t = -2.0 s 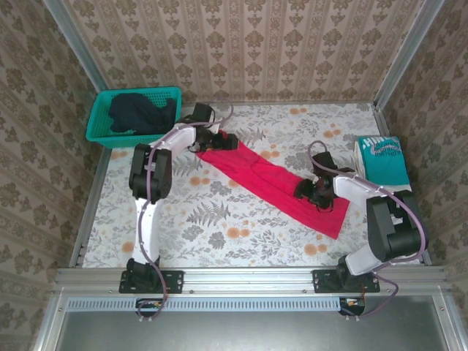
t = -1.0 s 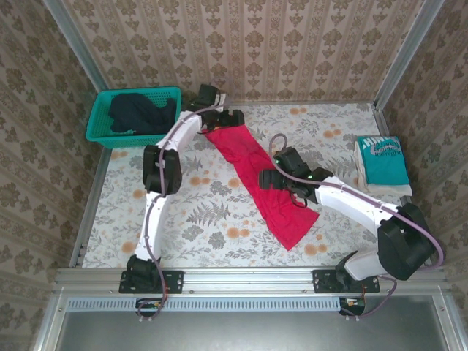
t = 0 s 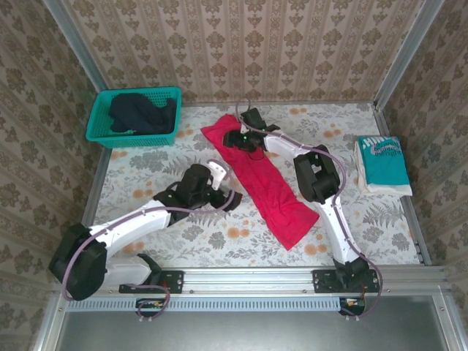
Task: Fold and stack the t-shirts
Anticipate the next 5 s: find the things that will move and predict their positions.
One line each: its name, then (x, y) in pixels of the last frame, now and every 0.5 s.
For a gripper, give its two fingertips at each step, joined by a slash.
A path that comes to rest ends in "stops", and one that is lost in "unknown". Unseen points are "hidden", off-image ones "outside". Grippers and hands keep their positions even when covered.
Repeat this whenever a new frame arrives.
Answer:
red t-shirt: (263, 178) (274, 178) (278, 177) (275, 177) (264, 176) (260, 174) (260, 174) (260, 174) (260, 174) (260, 173) (261, 168)
robot's left gripper: (218, 181)/(239, 194) (280, 193)/(288, 216) (287, 214)/(288, 231) (267, 209)/(268, 226) (262, 212)/(262, 231) (258, 196)/(261, 217) (232, 180)/(239, 200) (211, 183)/(221, 209) (209, 199)/(216, 226) stops
robot's right gripper: (226, 143)/(239, 145) (252, 136)/(264, 141) (267, 134)/(278, 140) (272, 133)/(283, 140) (257, 127)/(269, 133) (258, 124)/(276, 131) (273, 155)/(295, 148) (254, 224)/(262, 200) (262, 245)/(262, 230) (260, 234)/(260, 233) (264, 210)/(264, 210)

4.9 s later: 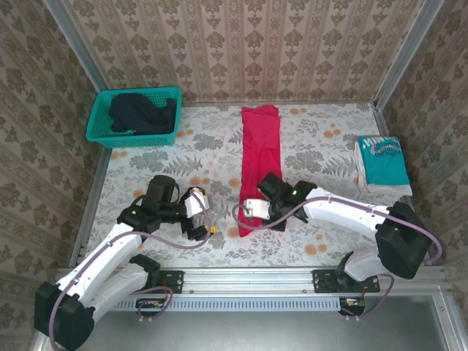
red t-shirt: (261, 170) (262, 157) (262, 152) (262, 152) (262, 151) (262, 151) (262, 151) (262, 151) (263, 154) (266, 162) (269, 171)
robot's left gripper: (210, 200)/(216, 227) (212, 198)/(217, 226) (212, 197)/(217, 225) (211, 197)/(217, 225) (211, 197)/(217, 225) (211, 197)/(217, 225) (211, 197)/(217, 225) (212, 196)/(217, 224) (200, 175)/(221, 183) (218, 165)/(235, 159) (242, 159)/(249, 156)
robot's right gripper: (265, 221)/(265, 221) (265, 176)/(265, 176) (265, 160)/(265, 159) (266, 156)/(266, 156) (264, 156)/(267, 138) (258, 181)/(259, 164) (260, 192)/(260, 177) (260, 190)/(260, 187) (264, 195)/(264, 194) (270, 203)/(270, 203) (272, 206)/(272, 205)

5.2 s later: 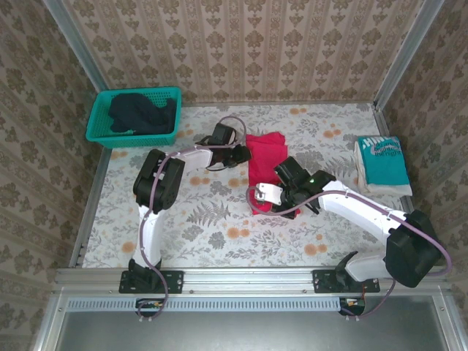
red t-shirt: (270, 174) (269, 173) (268, 171) (268, 171) (268, 172) (266, 168) (266, 165) stops
robot's left gripper: (245, 160)/(250, 158) (250, 162)/(254, 160) (250, 164)/(251, 164) (248, 170)/(248, 170) stops
robot's right gripper: (273, 207)/(273, 207) (274, 208)/(274, 208) (274, 206)/(275, 206) (274, 185)/(274, 185) (268, 160)/(268, 160) (264, 148)/(264, 148) (262, 143)/(262, 143) (262, 146)/(262, 145) (264, 145)/(264, 145) (266, 146)/(266, 146) (263, 147)/(266, 137)

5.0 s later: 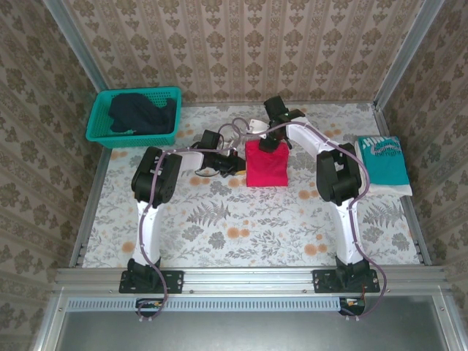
red t-shirt: (266, 163) (265, 162) (265, 162) (265, 162) (264, 163) (261, 165) (272, 166) (309, 164) (349, 157) (375, 147) (378, 146)
robot's left gripper: (247, 172)/(247, 172) (242, 174)/(245, 172) (224, 173)/(238, 167) (241, 168)/(249, 165) (242, 168)/(244, 167) (242, 168)/(244, 167) (228, 178)/(242, 174) (237, 163)/(251, 165) (245, 159)/(259, 168) stops
robot's right gripper: (263, 147)/(266, 138) (268, 131)/(286, 117) (281, 147)/(300, 151) (272, 154)/(287, 161) (267, 153)/(277, 159) (265, 161)/(265, 161) (276, 161)/(276, 161) (312, 156)/(313, 156) (353, 149)/(354, 149) (381, 137)/(382, 136) (380, 139)/(381, 139)

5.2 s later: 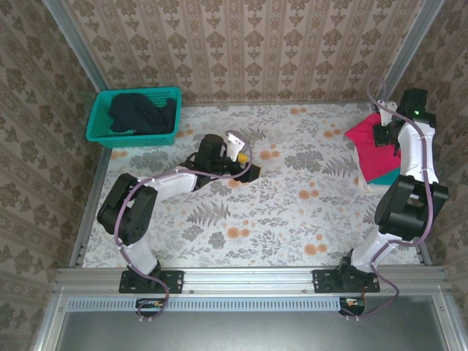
red t-shirt: (377, 147) (378, 152) (379, 156) (381, 156) (382, 157) (383, 158) (385, 157) (386, 157) stops
robot's left gripper: (248, 160)/(261, 170) (248, 160)/(261, 170) (248, 159)/(261, 169) (249, 160)/(262, 169) (248, 159)/(261, 168) (247, 161)/(260, 170) (247, 161)/(260, 170) (246, 163)/(259, 171) (218, 151)/(237, 161) (155, 166)/(182, 168) (135, 174)/(161, 173)
robot's right gripper: (380, 138)/(381, 137) (381, 145)/(382, 145) (388, 151)/(393, 150) (374, 143)/(401, 138) (372, 148)/(396, 151) (369, 151)/(393, 159) (380, 139)/(396, 148) (382, 143)/(396, 153) (361, 134)/(384, 147) (319, 159)/(344, 160) (309, 165)/(334, 165)

